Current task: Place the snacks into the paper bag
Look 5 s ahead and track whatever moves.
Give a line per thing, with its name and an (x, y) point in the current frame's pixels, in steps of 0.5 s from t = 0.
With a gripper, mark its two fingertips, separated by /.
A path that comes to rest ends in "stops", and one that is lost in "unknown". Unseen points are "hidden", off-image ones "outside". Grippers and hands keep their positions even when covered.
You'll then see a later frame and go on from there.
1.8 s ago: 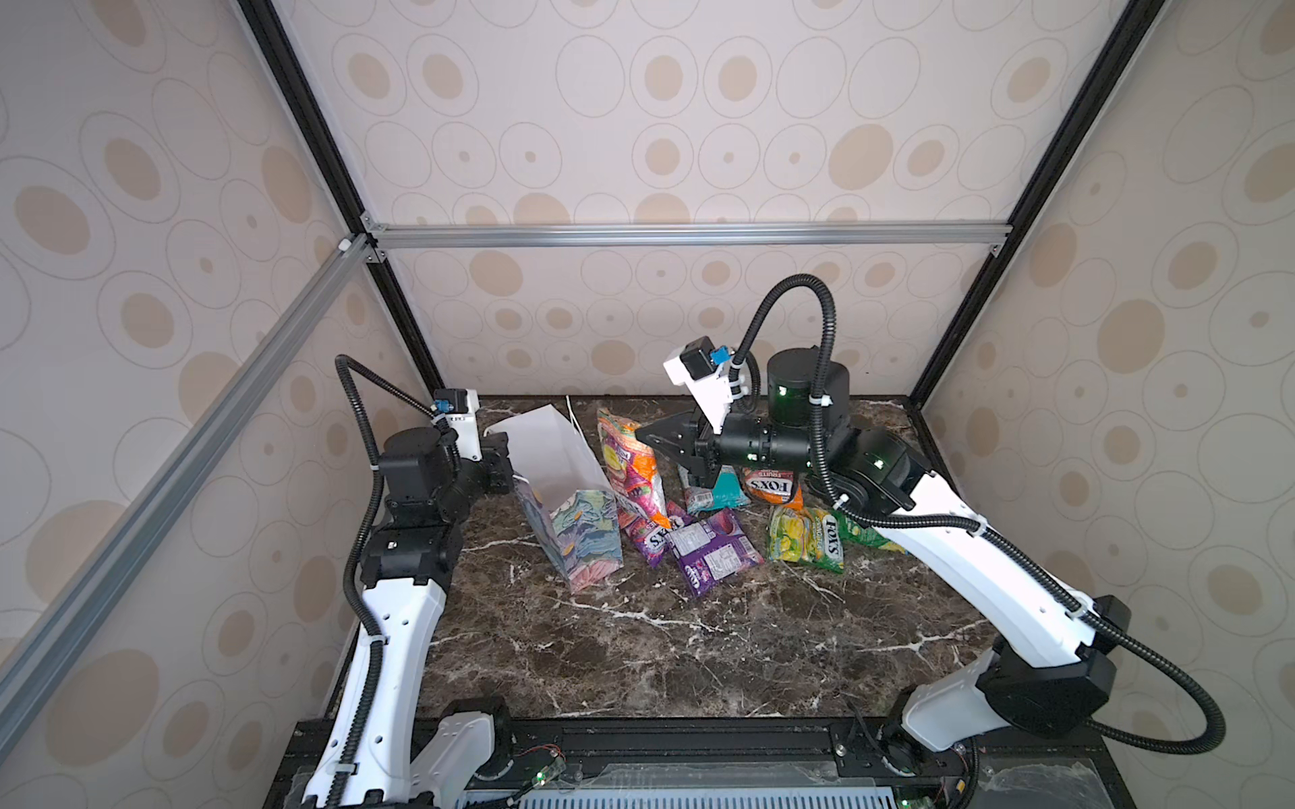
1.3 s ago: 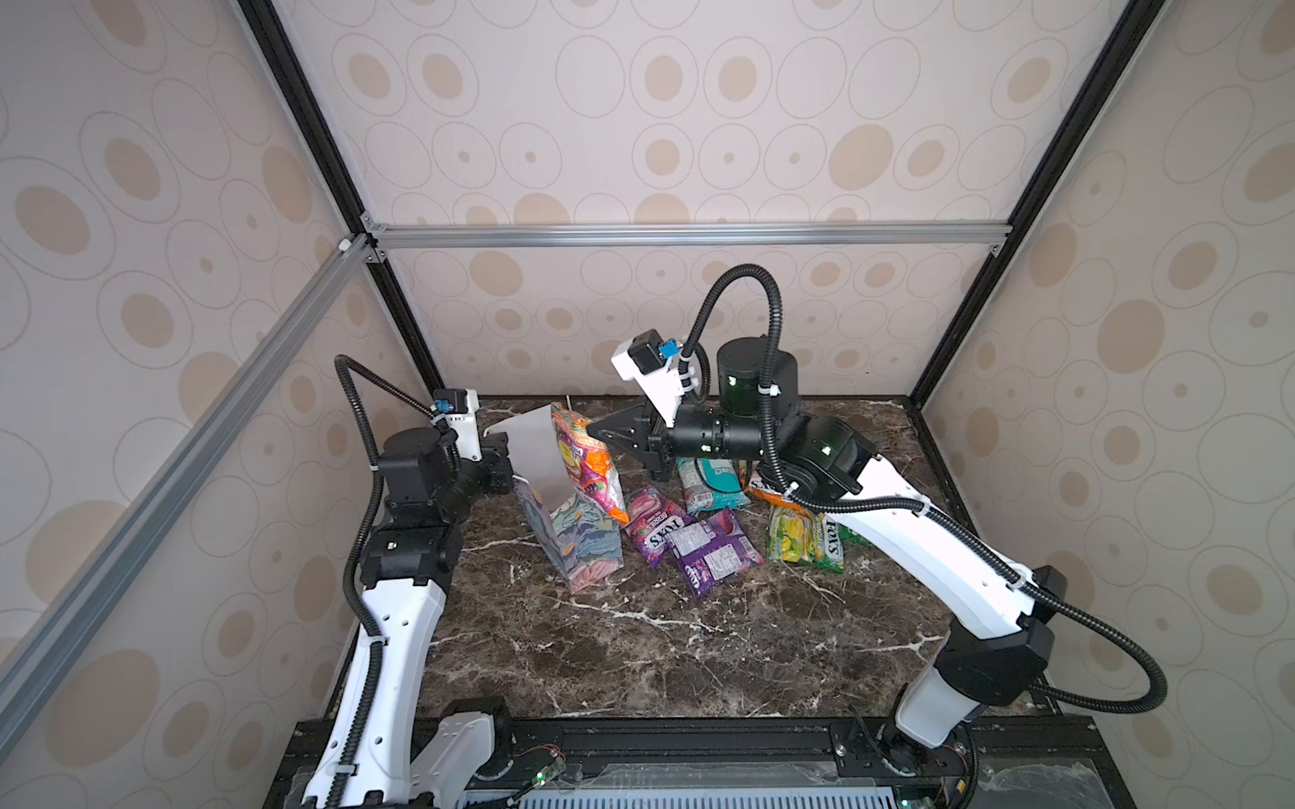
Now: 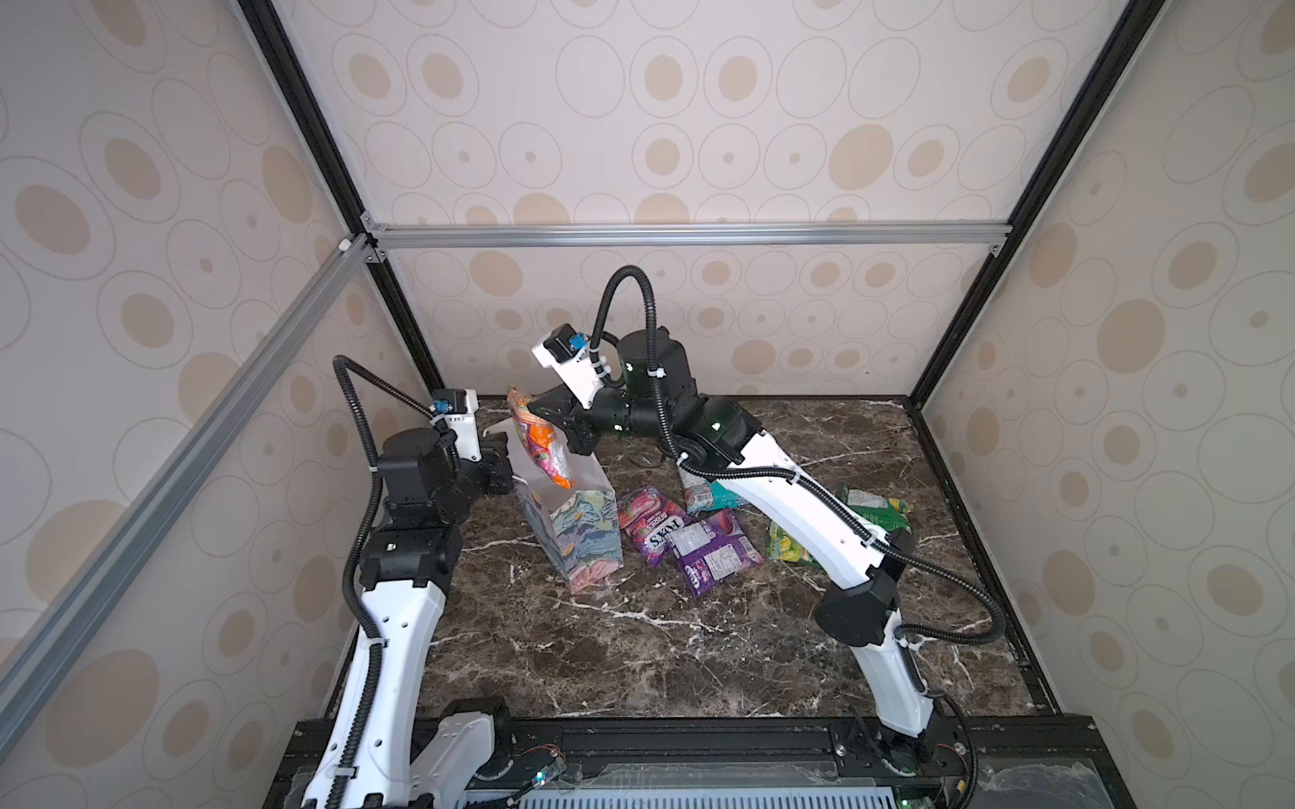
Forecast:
orange and pink snack packet: (540, 439) (542, 441) (543, 444) (546, 452) (553, 483) (558, 494) stops
right gripper: (528, 409)/(530, 404) (526, 411)/(528, 407) (528, 415)/(530, 411) (528, 418)/(532, 414) (519, 443)/(537, 423) (571, 445)/(588, 425) (685, 485)/(698, 466) (778, 517)/(787, 494) (813, 533)/(821, 511) (842, 555)/(850, 534) (840, 564)/(848, 544)

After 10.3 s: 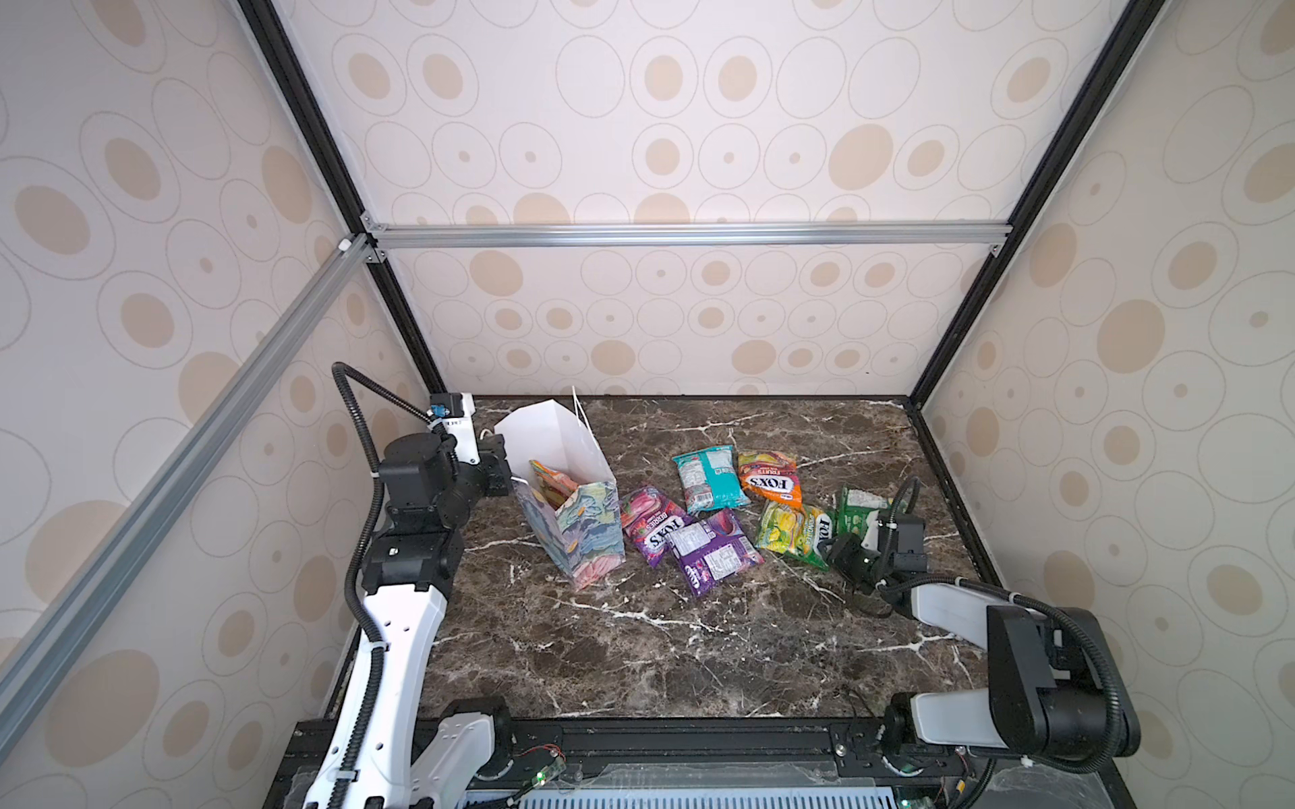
yellow-green snack packet: (795, 532) (795, 532) (793, 531) (800, 530) (817, 524) (811, 512) (785, 491) (758, 476) (728, 460) (692, 441) (648, 421)
right gripper: (822, 556)/(834, 538) (820, 555)/(830, 540) (821, 551)/(827, 543) (826, 544)/(830, 540) (822, 522)/(826, 518) (811, 512)/(815, 508) (791, 489)/(793, 485) (766, 474)/(768, 470) (737, 459)/(739, 455) (702, 443)/(704, 439) (659, 423)/(661, 419)

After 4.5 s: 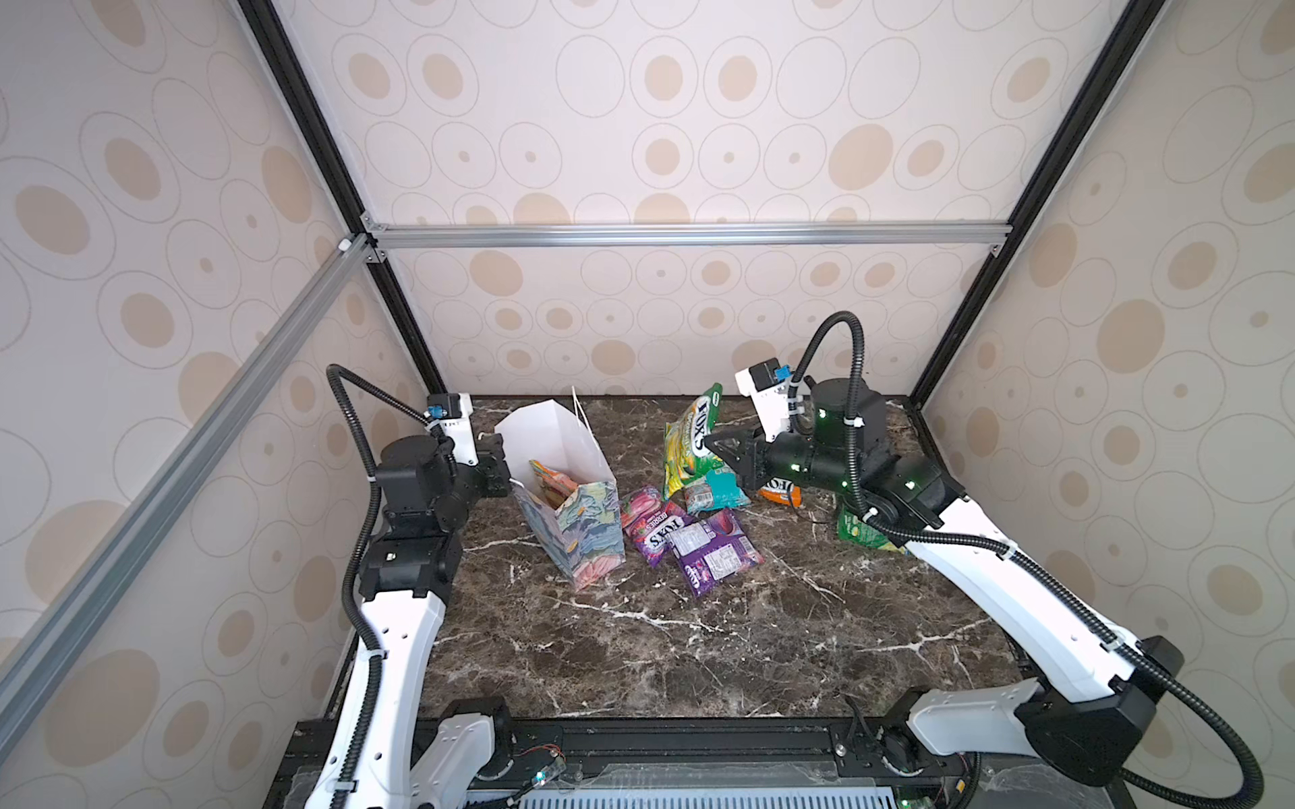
yellow-green snack packet: (692, 441) (648, 421) (605, 402) (575, 397) (565, 414) (554, 431) (545, 454) (546, 463) (546, 477) (545, 495) (544, 506)
right gripper: (702, 443)/(704, 439) (659, 423)/(661, 419) (616, 402)/(619, 398) (585, 395)/(587, 391) (570, 407)/(572, 403) (554, 419)/(556, 415) (549, 440)/(553, 435) (548, 452)/(552, 448) (544, 469)/(559, 453) (546, 472)/(562, 454) (575, 487)/(593, 469)

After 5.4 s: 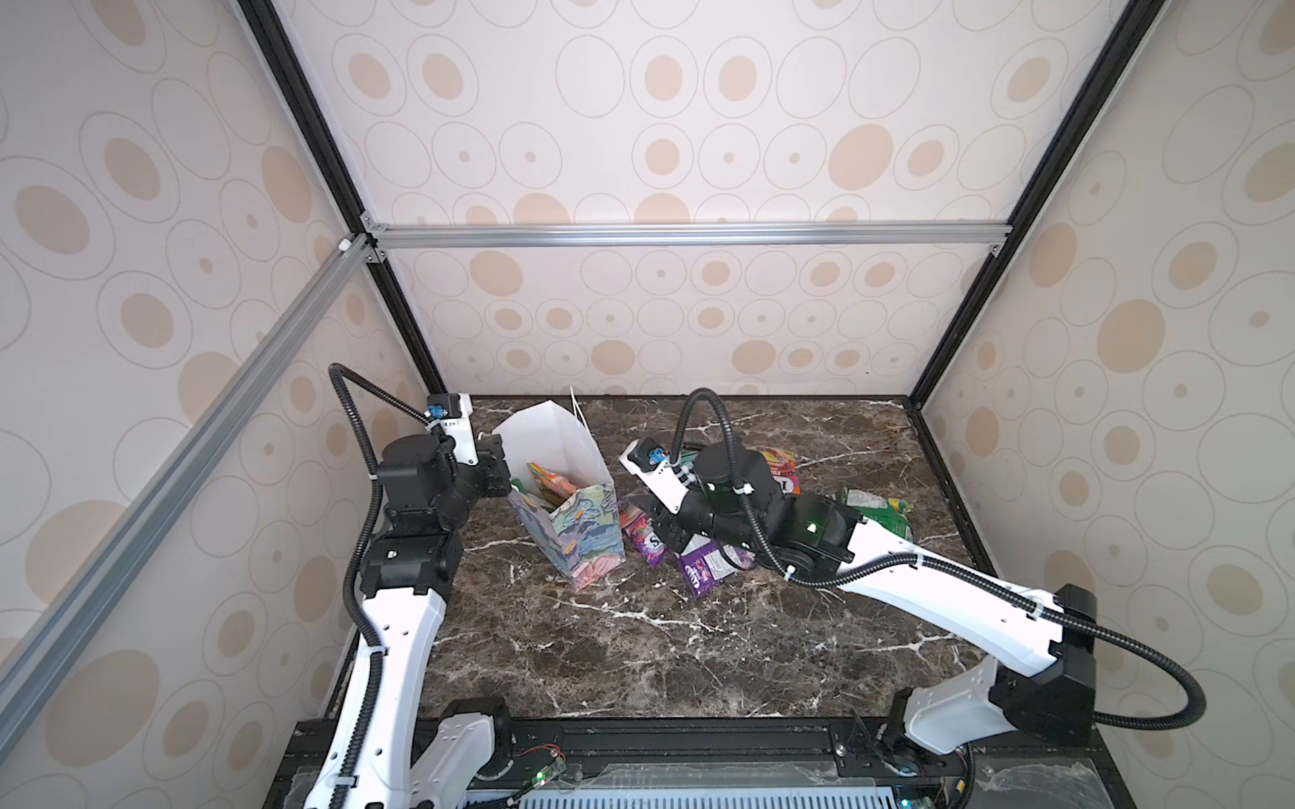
right gripper: (631, 516)/(650, 496) (713, 540)/(726, 519) (754, 549)/(761, 526) (764, 556)/(768, 535) (766, 562)/(768, 542) (760, 562)/(762, 542) (752, 562)/(754, 542) (746, 562)/(748, 542) stops

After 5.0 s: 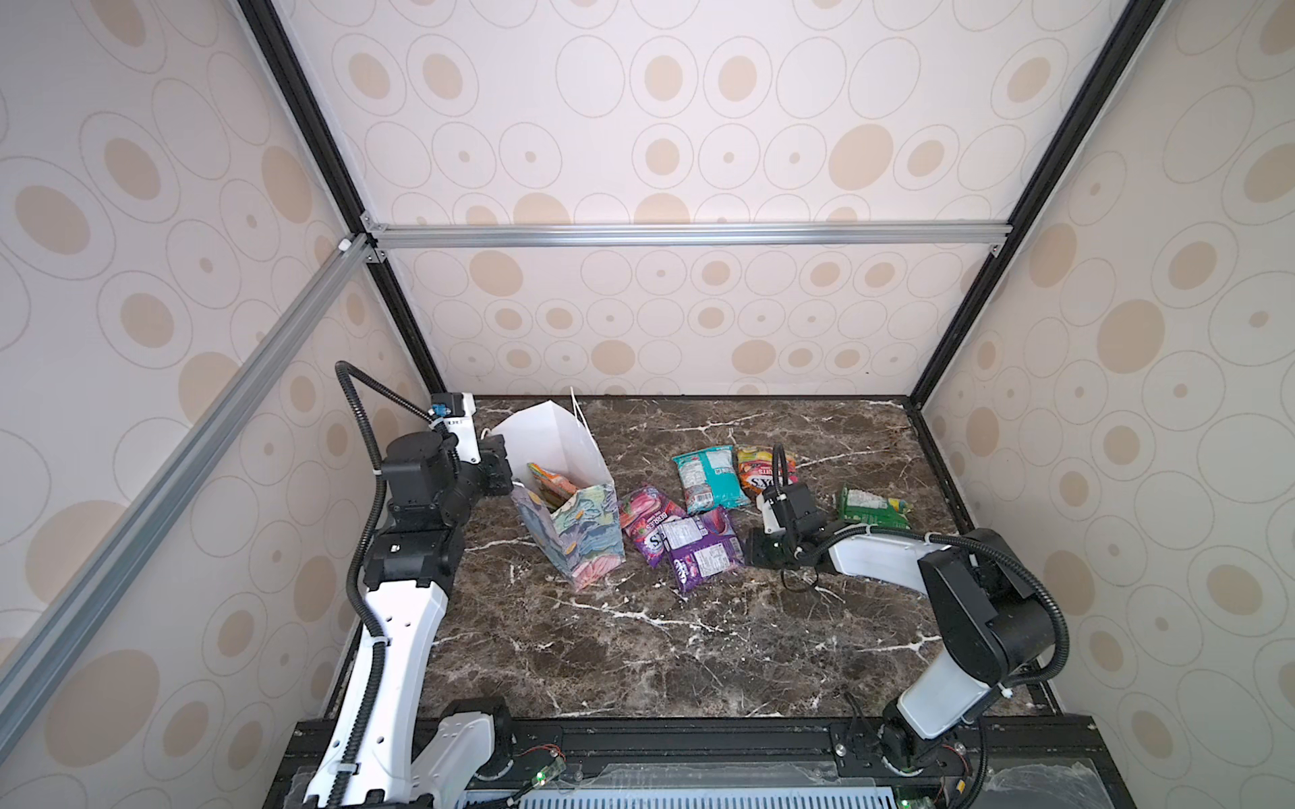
purple snack packet: (700, 548) (702, 548) (700, 548) (700, 547) (700, 545) (701, 543) (705, 540) (708, 535) (708, 522) (706, 512) (702, 491)
right gripper: (741, 558)/(743, 540) (746, 556)/(746, 538) (707, 568)/(714, 550) (656, 572)/(671, 557) (652, 566)/(669, 553) (661, 566)/(674, 556) (669, 565)/(677, 559) (675, 564)/(682, 560) (675, 552)/(681, 548) (680, 542)/(686, 538) (690, 530)/(696, 526)

